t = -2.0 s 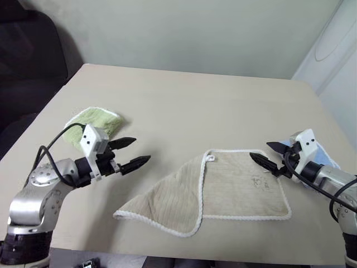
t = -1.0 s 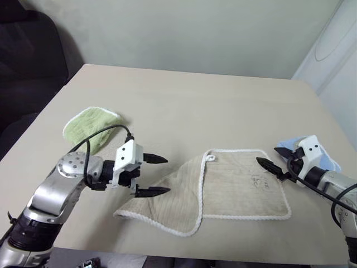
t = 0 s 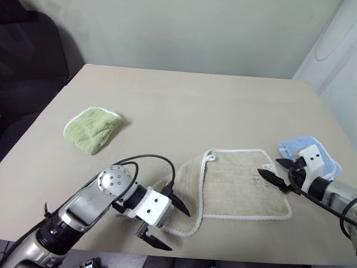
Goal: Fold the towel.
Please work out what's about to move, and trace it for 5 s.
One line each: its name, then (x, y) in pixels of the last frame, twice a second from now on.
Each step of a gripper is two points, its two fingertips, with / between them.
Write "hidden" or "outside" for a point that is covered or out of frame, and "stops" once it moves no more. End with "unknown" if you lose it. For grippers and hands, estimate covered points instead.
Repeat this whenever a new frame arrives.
left gripper: (190, 216)/(172, 250) (190, 215)/(172, 243) (186, 223)/(176, 240) (182, 234)/(181, 236) (187, 221)/(176, 243) (188, 234)/(173, 255) (186, 236)/(176, 251) (183, 238)/(179, 246) (183, 236)/(179, 246) (186, 234)/(178, 248) (184, 231)/(182, 235)
right gripper: (276, 160)/(257, 169) (278, 162)/(259, 171) (277, 165)/(258, 174) (276, 167)/(257, 176) stops

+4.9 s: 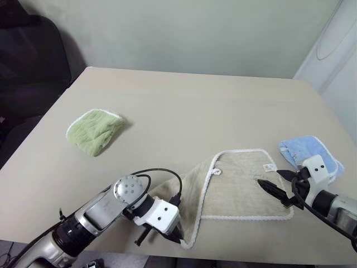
beige towel: (214, 195) (215, 189) (209, 186) (206, 182) (205, 181) (207, 179) (210, 175) (213, 170) (215, 169) (214, 163) (217, 151)
left gripper: (183, 240)/(181, 243) (189, 198)/(189, 202) (170, 150)/(172, 153) (156, 134)/(159, 136) (155, 132)/(157, 134) (146, 131)/(147, 132) (141, 135)/(143, 137) (138, 142)/(140, 143) (134, 143)/(136, 145) (138, 134)/(139, 136) (141, 121)/(143, 123)
right gripper: (276, 171)/(257, 180) (277, 161)/(258, 170) (266, 149)/(248, 155) (266, 148)/(250, 154) (261, 154)/(256, 156) (271, 156)/(269, 157) (280, 164)/(278, 165) (288, 173)/(286, 175) (293, 179)/(291, 180) (290, 167)/(287, 168) (293, 146)/(291, 148)

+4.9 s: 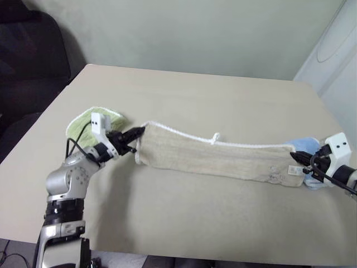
beige towel: (218, 157) (216, 126) (210, 145) (208, 164) (208, 164) (208, 165) (208, 166) (208, 166) (208, 166) (206, 166) (203, 166)
left gripper: (143, 127)/(145, 128) (131, 97)/(133, 99) (123, 127)/(125, 128) (124, 145)/(126, 146) (125, 140)/(131, 142) (124, 143)/(134, 146) (123, 146)/(138, 149) (131, 142)/(145, 149) (153, 135)/(166, 148) (162, 138)/(175, 151) (164, 138)/(177, 151)
right gripper: (292, 152)/(290, 154) (299, 124)/(297, 126) (296, 150)/(294, 151) (288, 165)/(285, 166) (285, 158)/(280, 161) (286, 156)/(277, 161) (288, 153)/(273, 162) (295, 166)/(283, 168) (298, 194)/(292, 184) (286, 192)/(280, 176) (274, 183)/(269, 164)

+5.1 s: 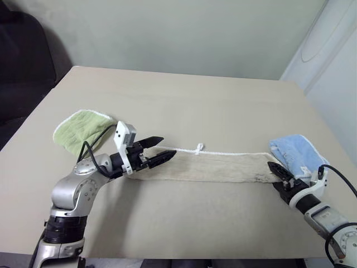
beige towel: (202, 166) (207, 165) (221, 165) (220, 168) (212, 171) (208, 172) stops
left gripper: (164, 138)/(177, 151) (164, 138)/(177, 151) (164, 138)/(176, 150) (166, 137)/(179, 149) (167, 137)/(180, 150) (168, 137)/(181, 149) (167, 136)/(181, 148) (160, 137)/(174, 148) (152, 146)/(165, 150) (151, 163)/(162, 158) (150, 181)/(158, 166)
right gripper: (272, 182)/(267, 162) (275, 172)/(272, 161) (293, 166)/(290, 162) (274, 160)/(272, 160) (237, 175)/(235, 177) (236, 169)/(227, 178) (247, 155)/(243, 159) (238, 169)/(235, 170) (239, 157)/(235, 160) (242, 142)/(233, 147) (244, 126)/(232, 133)

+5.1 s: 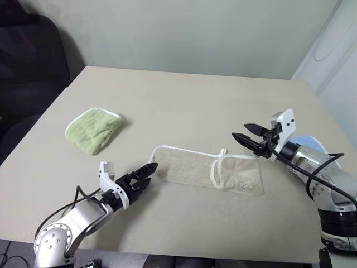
beige towel: (207, 171) (207, 171) (208, 171) (214, 169) (232, 168) (244, 169) (247, 173) stops
left gripper: (151, 178)/(158, 164) (153, 173)/(159, 162) (155, 169)/(159, 161) (175, 154)/(177, 152) (228, 151)/(231, 153) (268, 169)/(270, 172) (269, 172)/(277, 179) (259, 159)/(274, 169) (236, 159)/(238, 161) (237, 176)/(239, 178) (218, 137)/(220, 138)
right gripper: (243, 125)/(232, 133) (244, 125)/(232, 133) (245, 124)/(233, 132) (250, 125)/(237, 132) (266, 126)/(251, 132) (285, 127)/(269, 132) (292, 126)/(275, 130) (281, 133)/(268, 137) (255, 156)/(253, 157) (248, 176)/(245, 178) (265, 160)/(262, 162)

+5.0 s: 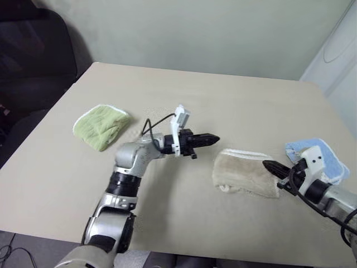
beige towel: (245, 173) (245, 173) (245, 173) (242, 172) (251, 164) (305, 127) (322, 135) (320, 153) stops
left gripper: (218, 137)/(220, 138) (206, 144)/(214, 149) (199, 147)/(211, 153) (198, 148)/(211, 155) (198, 147)/(211, 154) (199, 143)/(212, 149) (198, 142)/(211, 147) (197, 142)/(210, 146) (199, 141)/(212, 146) (187, 134)/(201, 140) (153, 118)/(169, 130)
right gripper: (265, 160)/(262, 162) (272, 167)/(262, 168) (271, 173)/(256, 173) (247, 178)/(243, 175) (257, 168)/(254, 166) (311, 131)/(308, 128) (329, 142)/(327, 138) (327, 164)/(326, 157) (335, 168)/(329, 150) (344, 151)/(336, 141) (296, 118)/(271, 125)

